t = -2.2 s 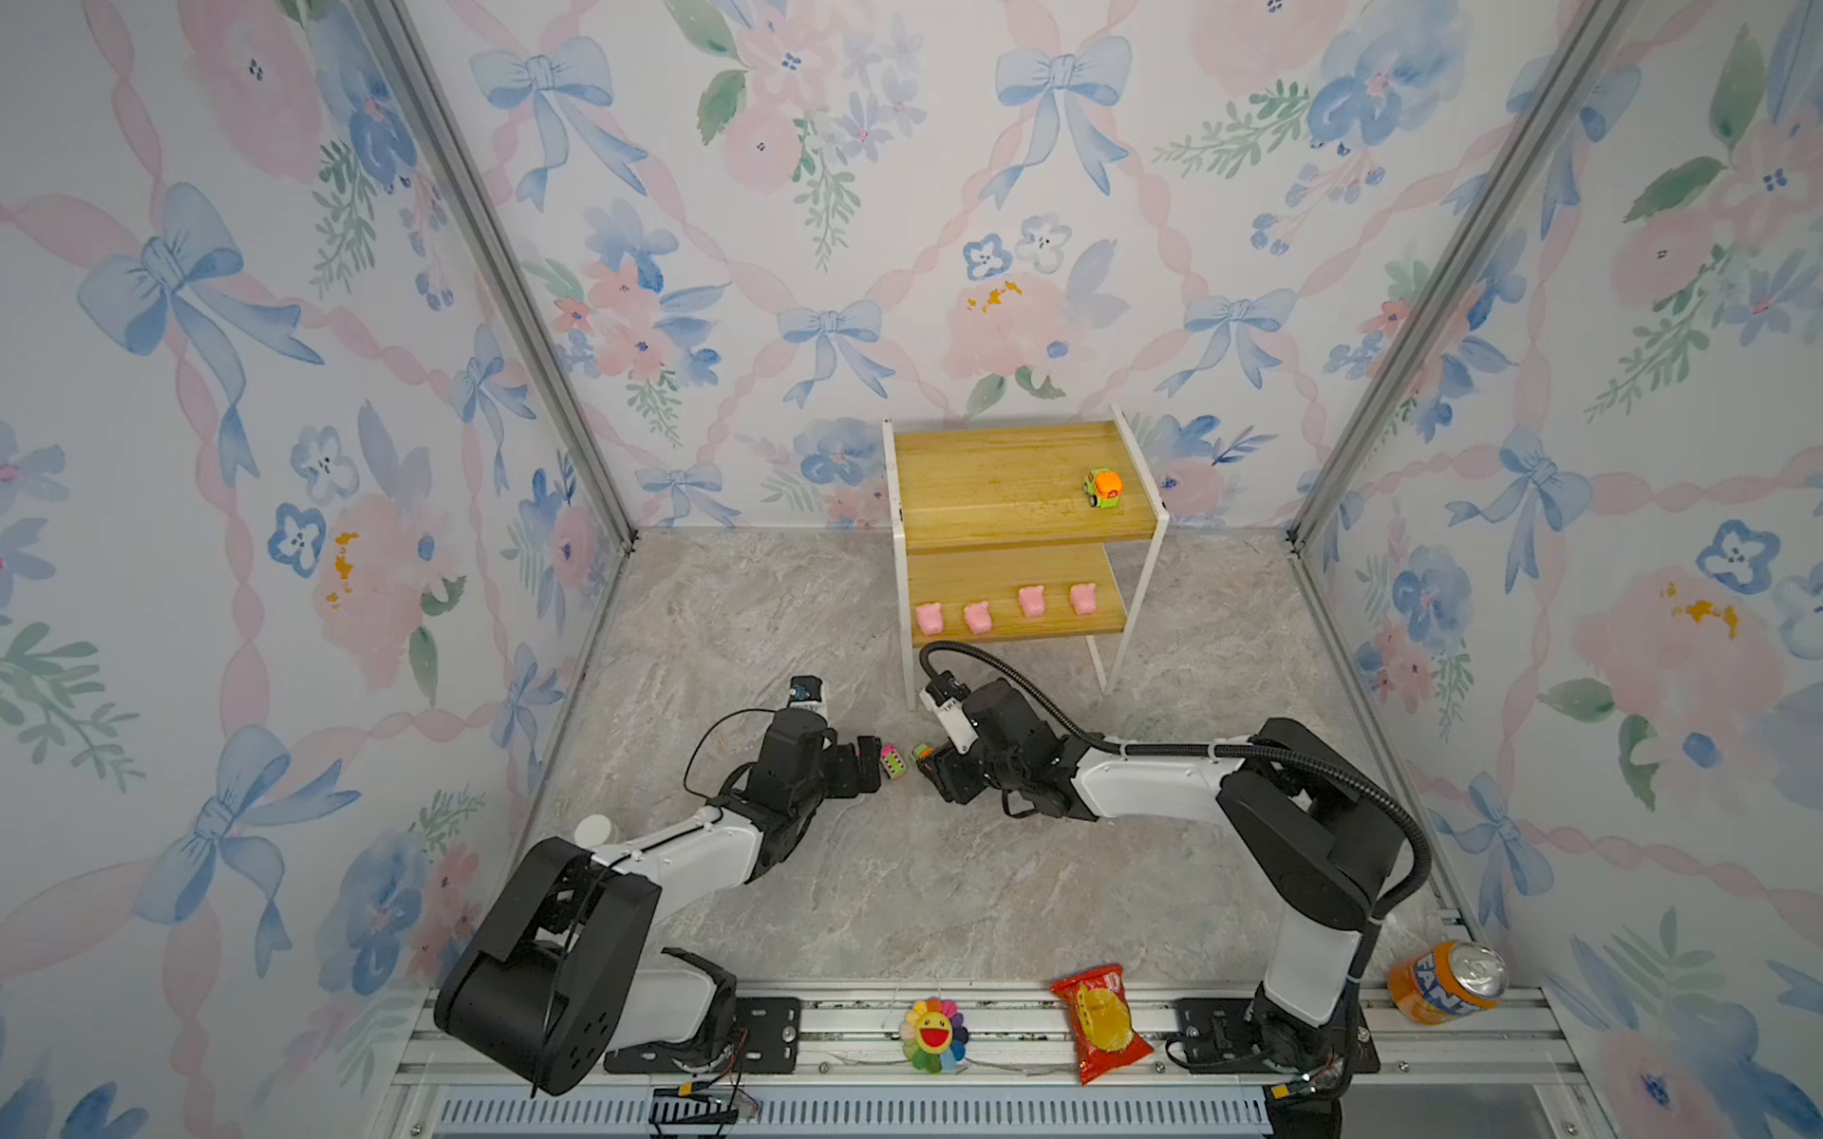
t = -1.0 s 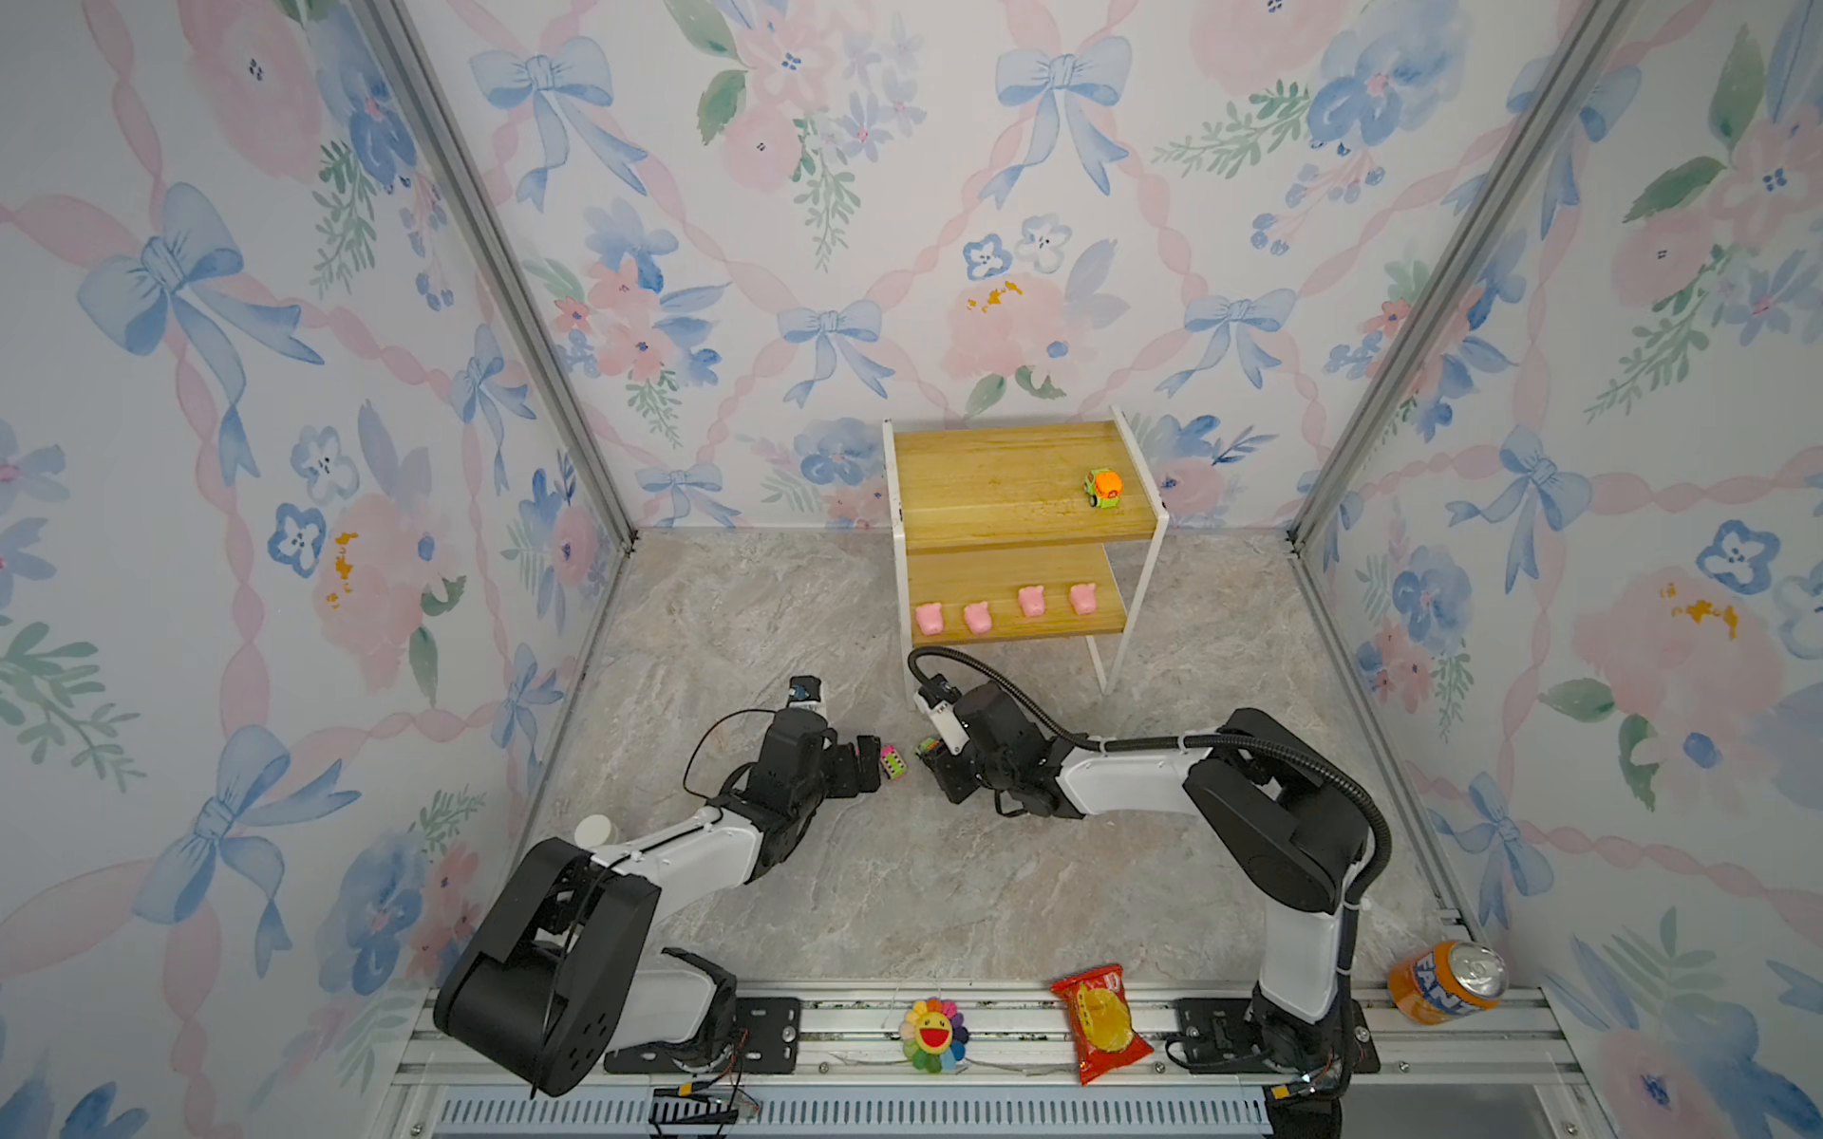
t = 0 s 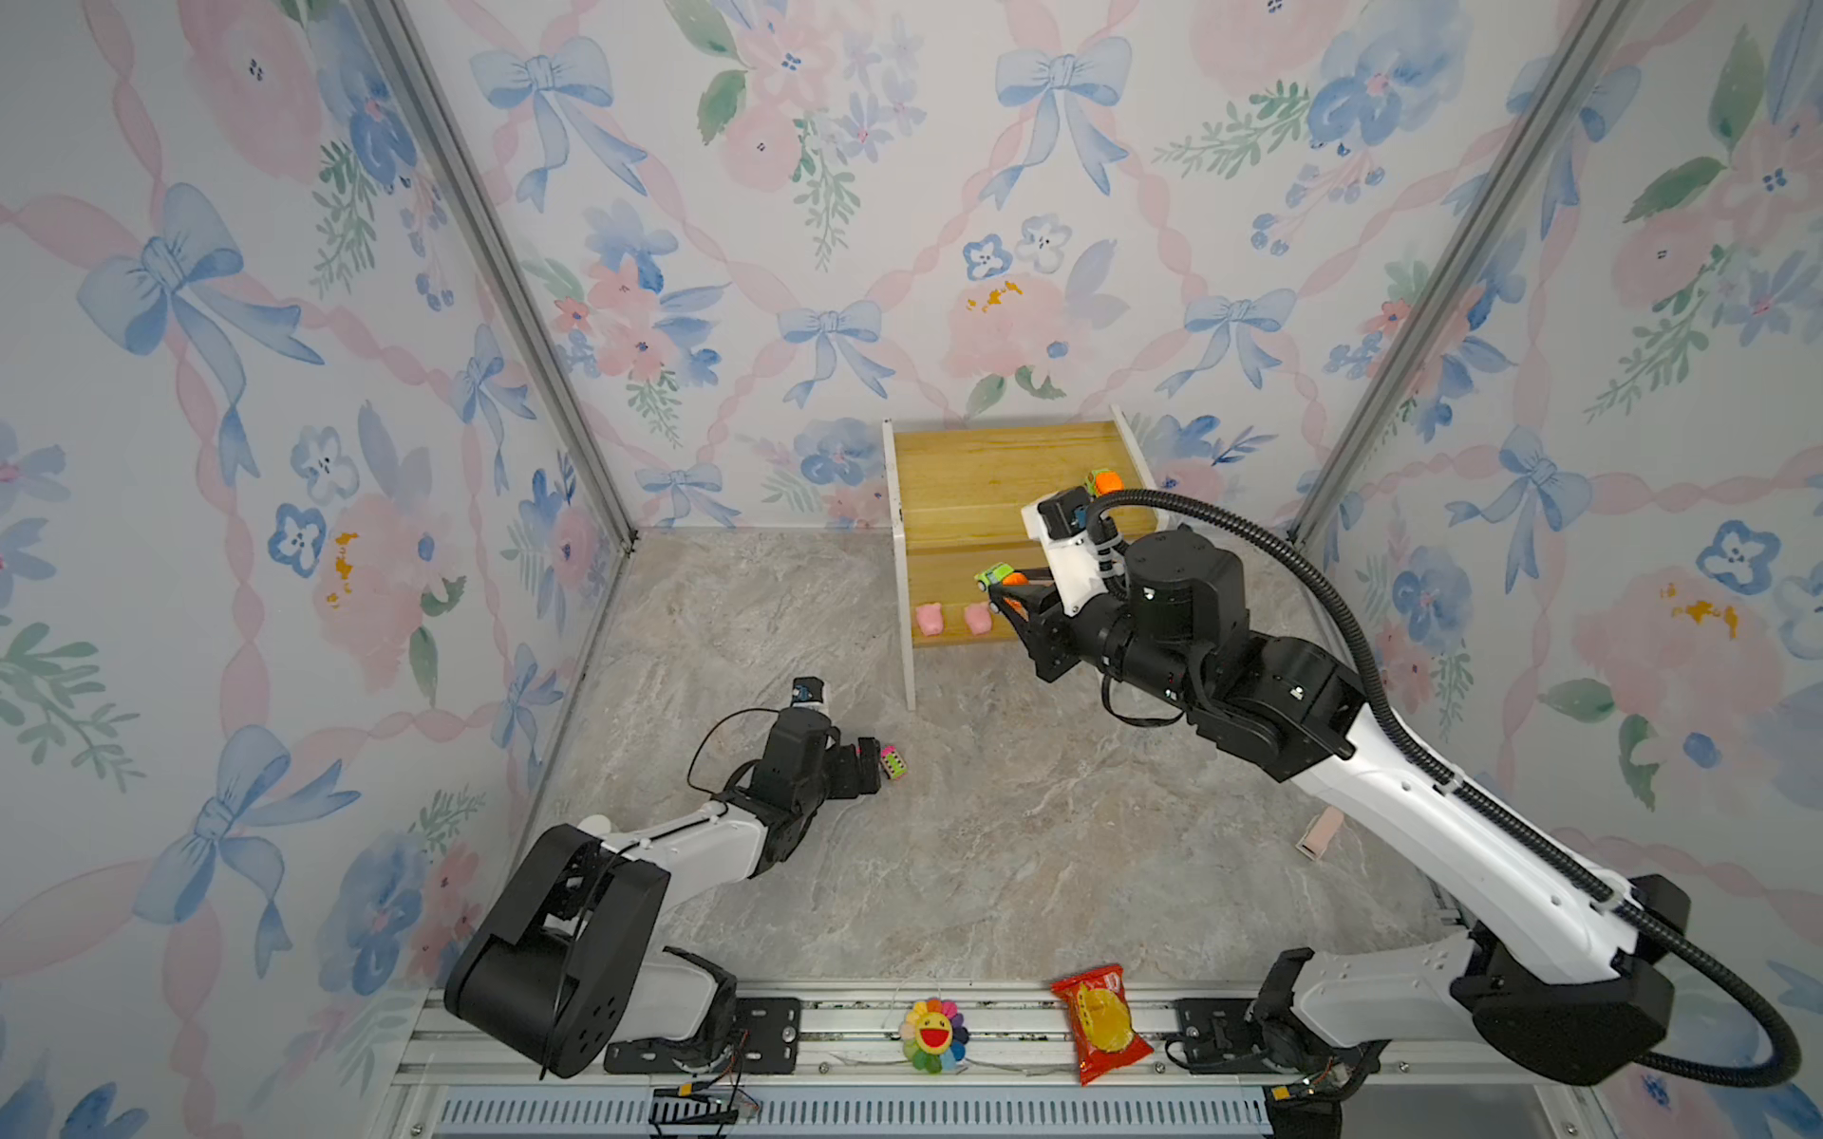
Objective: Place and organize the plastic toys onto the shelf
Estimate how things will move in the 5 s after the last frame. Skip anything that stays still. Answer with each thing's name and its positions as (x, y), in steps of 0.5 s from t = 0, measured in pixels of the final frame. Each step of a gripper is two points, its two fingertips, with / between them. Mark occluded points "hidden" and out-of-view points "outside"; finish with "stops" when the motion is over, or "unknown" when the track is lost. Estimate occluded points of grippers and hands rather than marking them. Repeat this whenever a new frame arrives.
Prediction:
orange and green toy truck: (1000, 578) (1082, 478) hidden hidden hidden hidden hidden (1057, 490) stops
right gripper: (988, 592)/(1014, 575) (1065, 490)/(1092, 479) (1048, 481)/(1080, 474) (1037, 477)/(1071, 471) (1037, 482)/(1071, 476) (1037, 485)/(1073, 479) (1049, 501)/(1090, 493) (1078, 544)/(1112, 530) (994, 759)/(1021, 737) (922, 769)/(948, 746) (884, 761)/(910, 741)

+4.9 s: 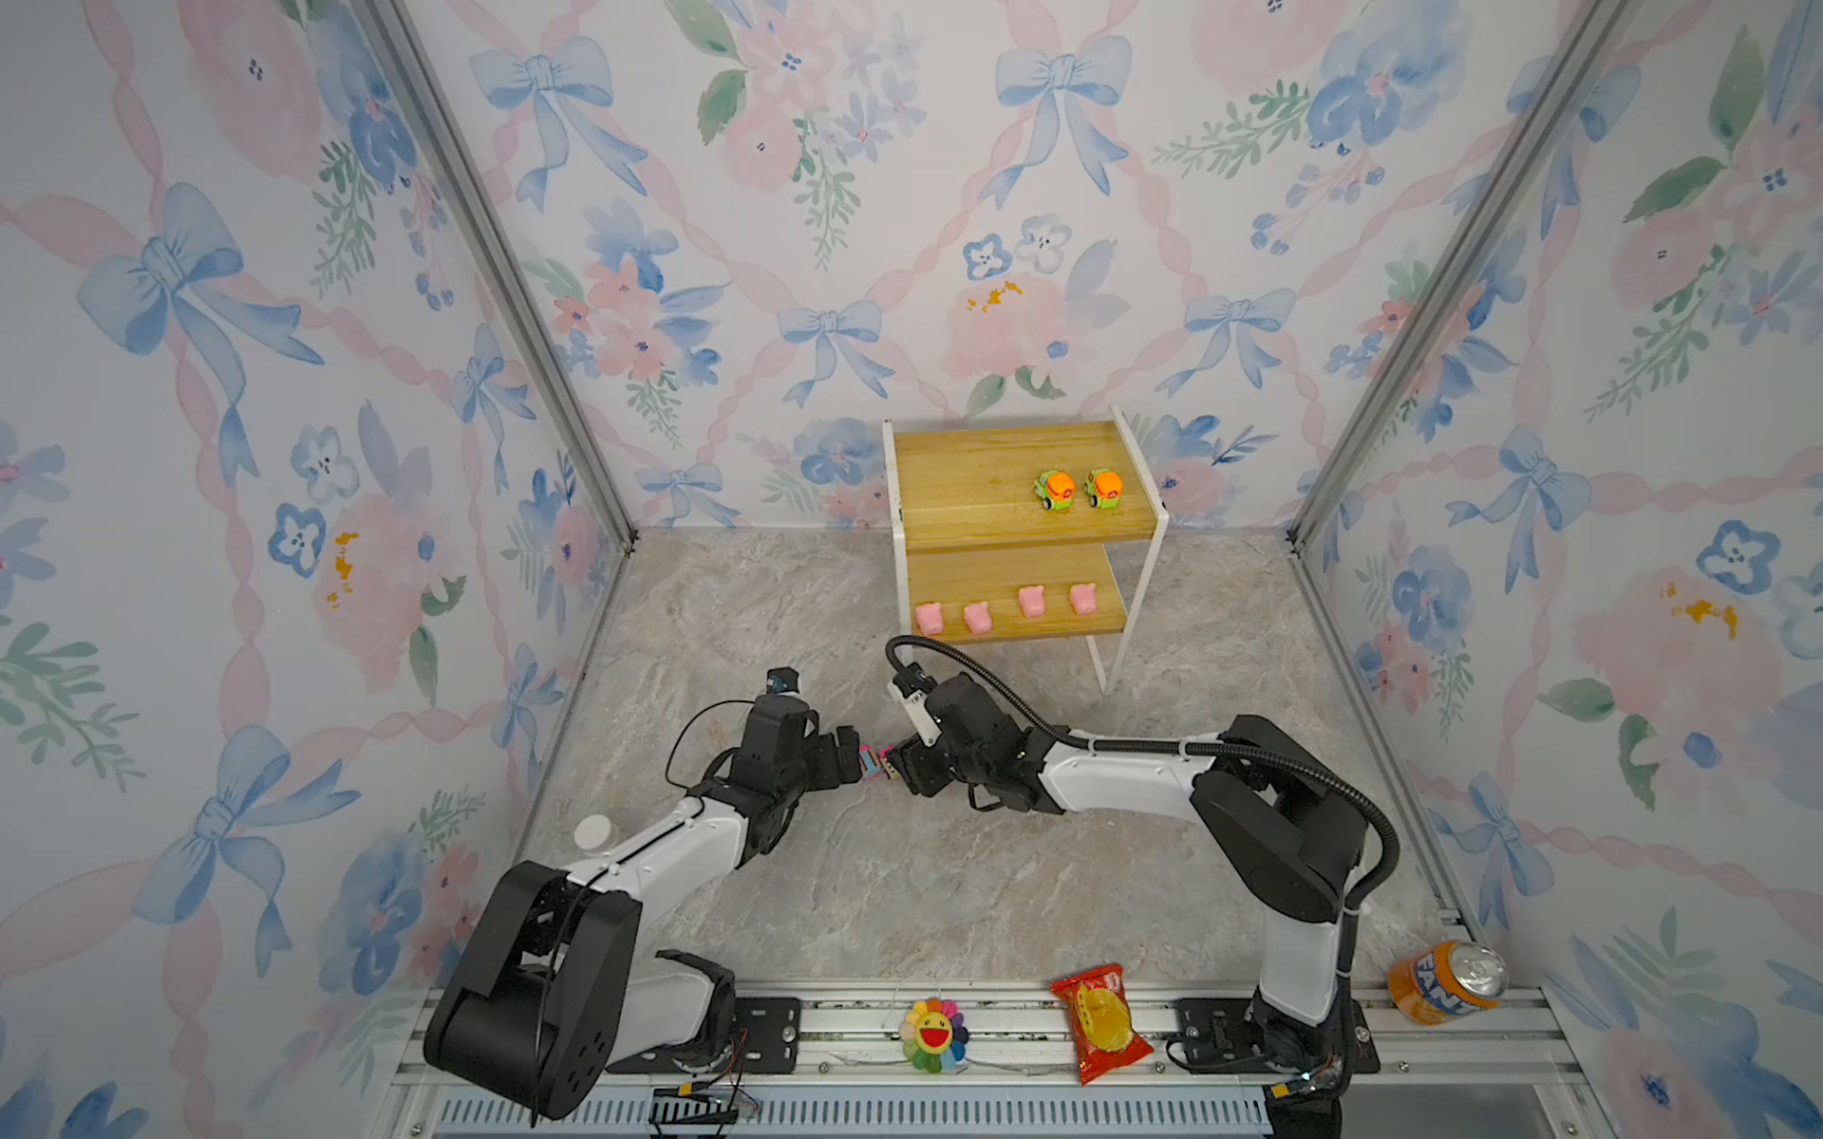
green and pink toy truck: (892, 760) (892, 760) (892, 760) (894, 757) (897, 723) (940, 578) (1023, 478) (988, 461) (1000, 456) hidden hidden
right gripper: (886, 760)/(911, 740) (874, 766)/(903, 746) (877, 766)/(903, 749) (886, 766)/(906, 749) (886, 735)/(909, 718) (929, 589)/(954, 575) (1011, 490)/(1037, 484) (971, 473)/(1003, 467) (983, 464)/(1014, 458) (980, 484)/(1011, 478) (980, 486)/(1011, 480)

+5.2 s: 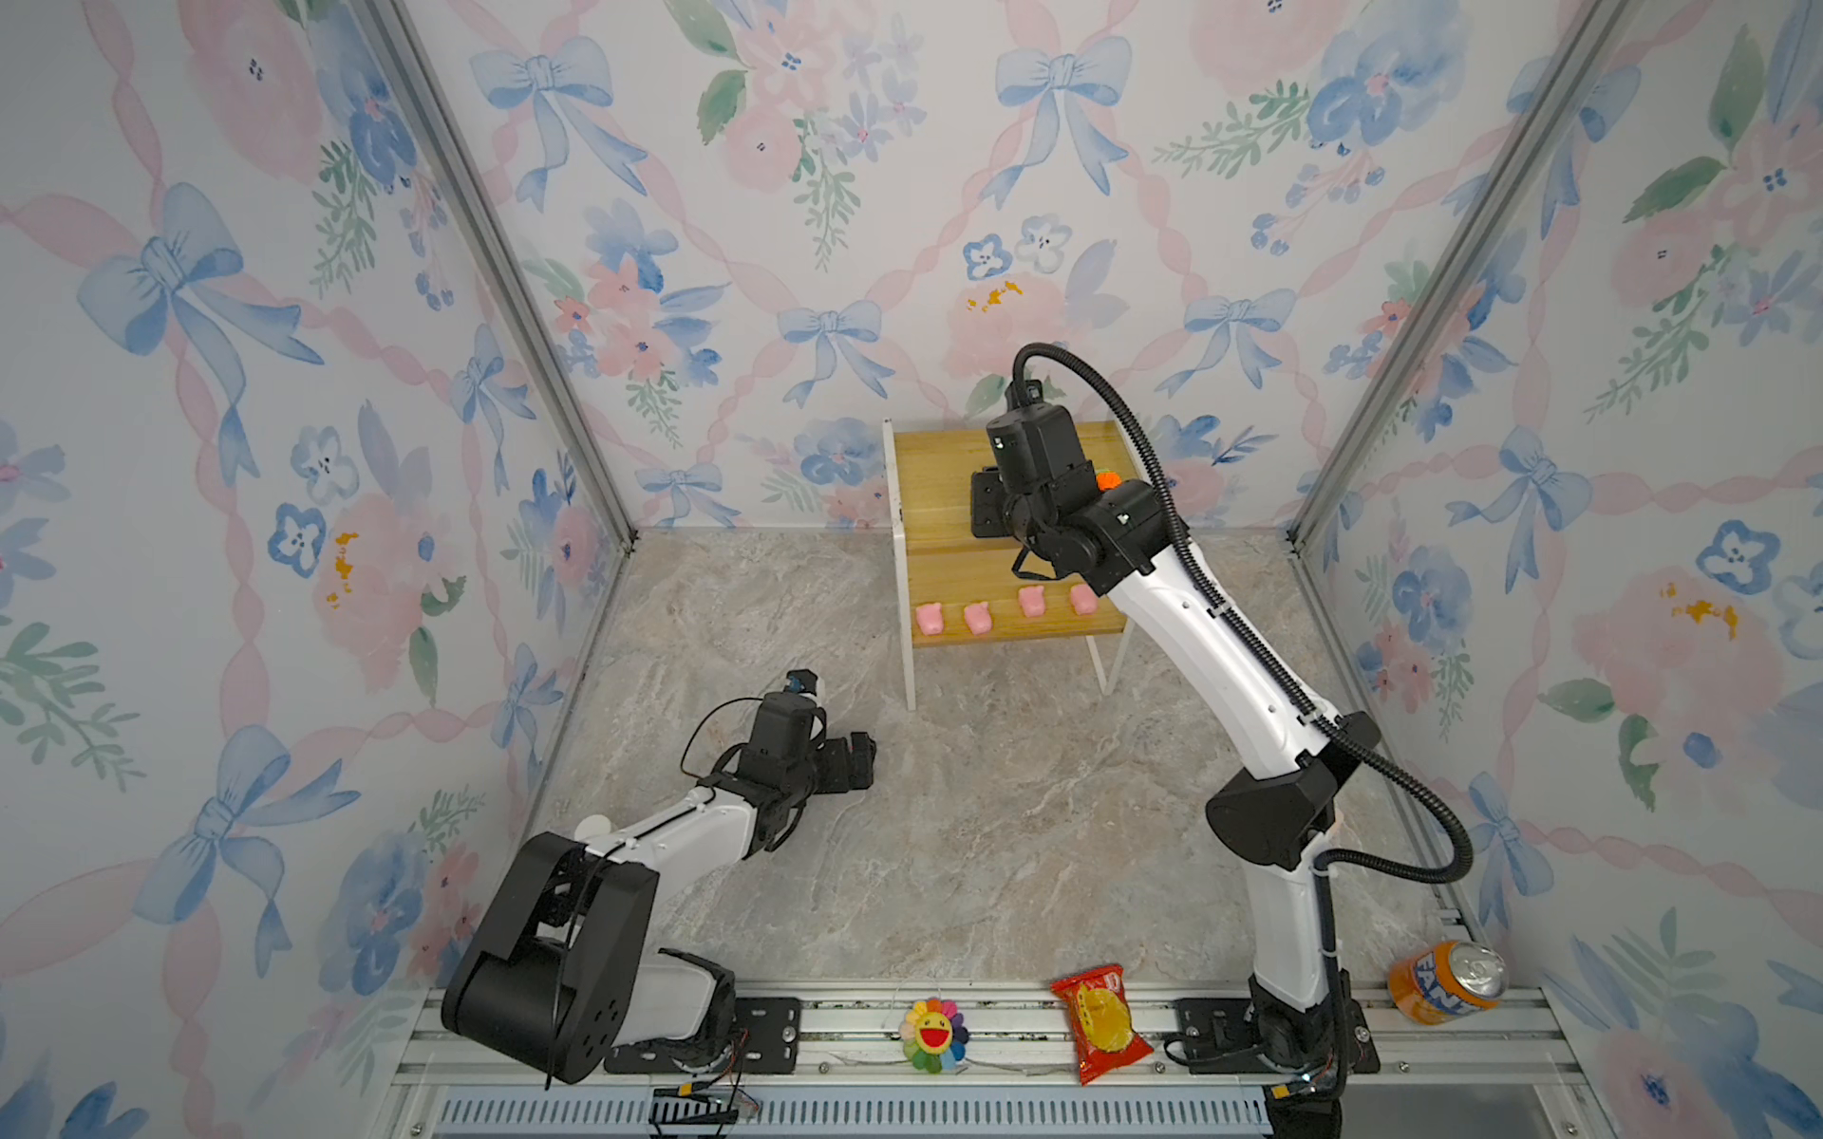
left gripper: (872, 738)/(872, 780) (872, 737)/(872, 779) (872, 735)/(872, 777) (870, 732)/(870, 775) (866, 723)/(866, 766) (845, 730)/(848, 773) (839, 745)/(841, 789) stops
right gripper: (980, 487)/(1011, 481) (978, 487)/(1013, 481) (975, 488)/(1018, 482) (977, 504)/(1019, 496) (977, 555)/(1014, 541) (914, 753)/(941, 732) (866, 777)/(893, 755) (847, 764)/(876, 744) stops

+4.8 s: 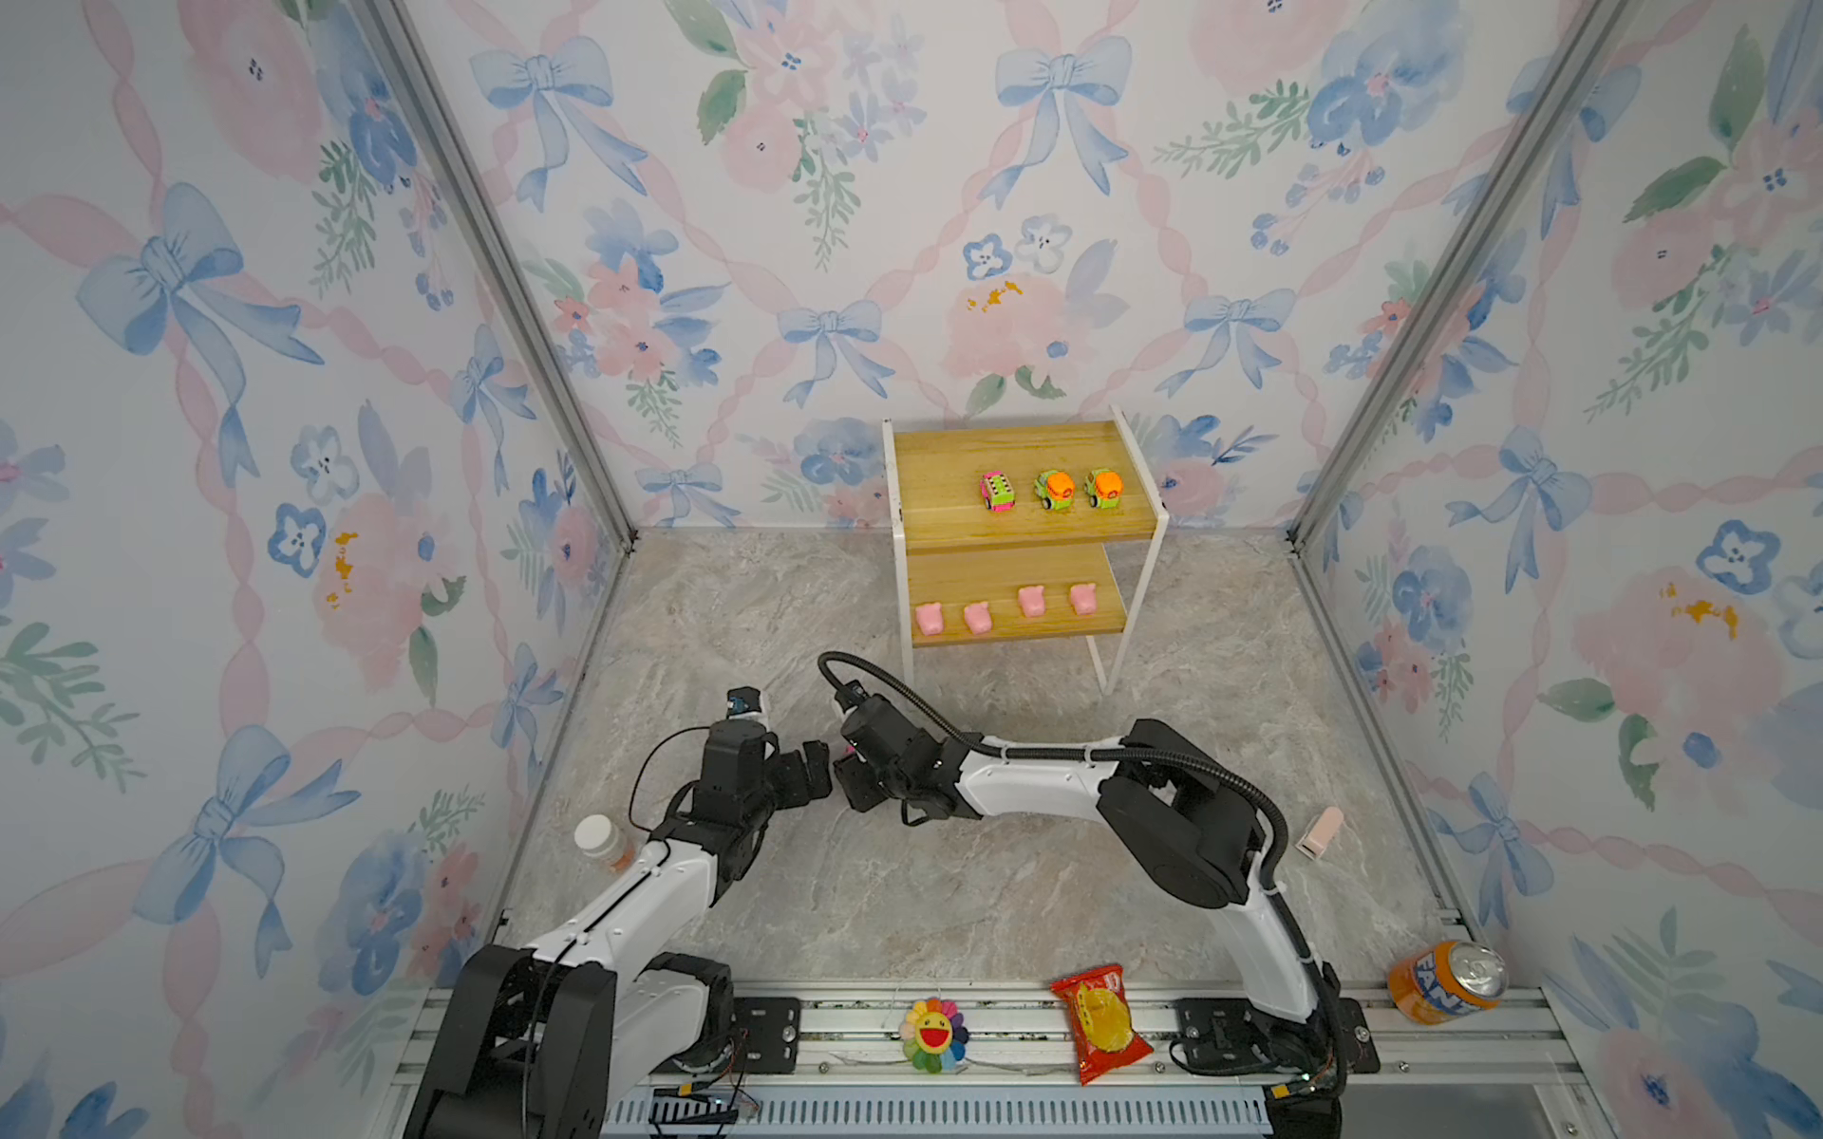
pink and blue toy truck: (855, 757) (855, 760) (857, 763) (851, 721) (884, 625) (965, 492) (952, 475) (943, 487) stops
right gripper: (837, 766)/(866, 746) (844, 771)/(866, 753) (851, 776)/(868, 757) (845, 735)/(864, 717) (876, 642)/(898, 626) (951, 512)/(979, 501) (938, 490)/(966, 484) (931, 499)/(958, 493) stops

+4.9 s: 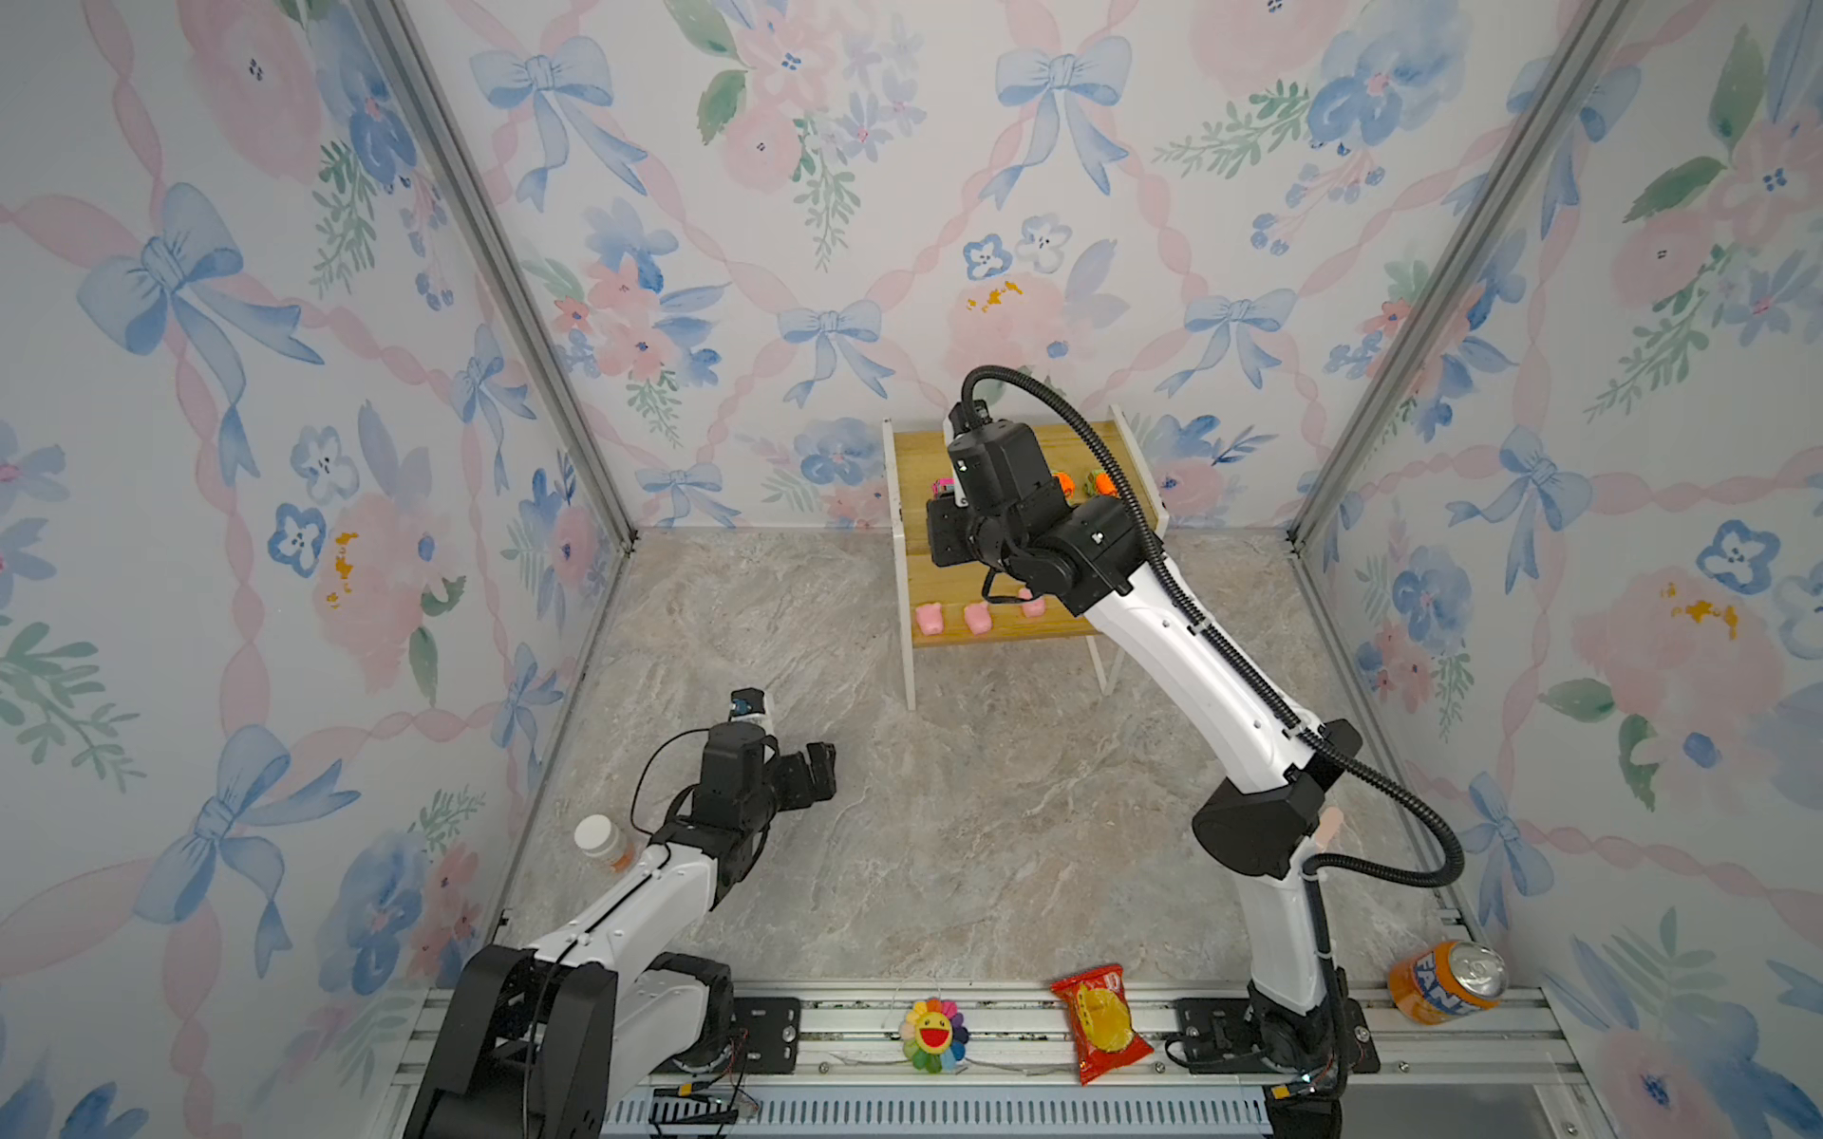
left gripper: (832, 746)/(835, 789) (832, 746)/(835, 789) (832, 746)/(835, 789) (832, 746)/(835, 789) (832, 746)/(835, 789) (832, 746)/(835, 789) (832, 744)/(833, 789) (820, 704)/(824, 751) (800, 655)/(809, 706) (791, 667)/(800, 718) (781, 679)/(791, 730)
right gripper: (929, 507)/(957, 501) (923, 504)/(951, 498) (914, 506)/(947, 498) (911, 507)/(949, 498) (911, 511)/(953, 502) (922, 525)/(963, 514) (1120, 575)/(1155, 574) (1225, 654)/(1241, 680) (1176, 712)/(1176, 760) (1174, 700)/(1173, 748) (1172, 688)/(1170, 736)

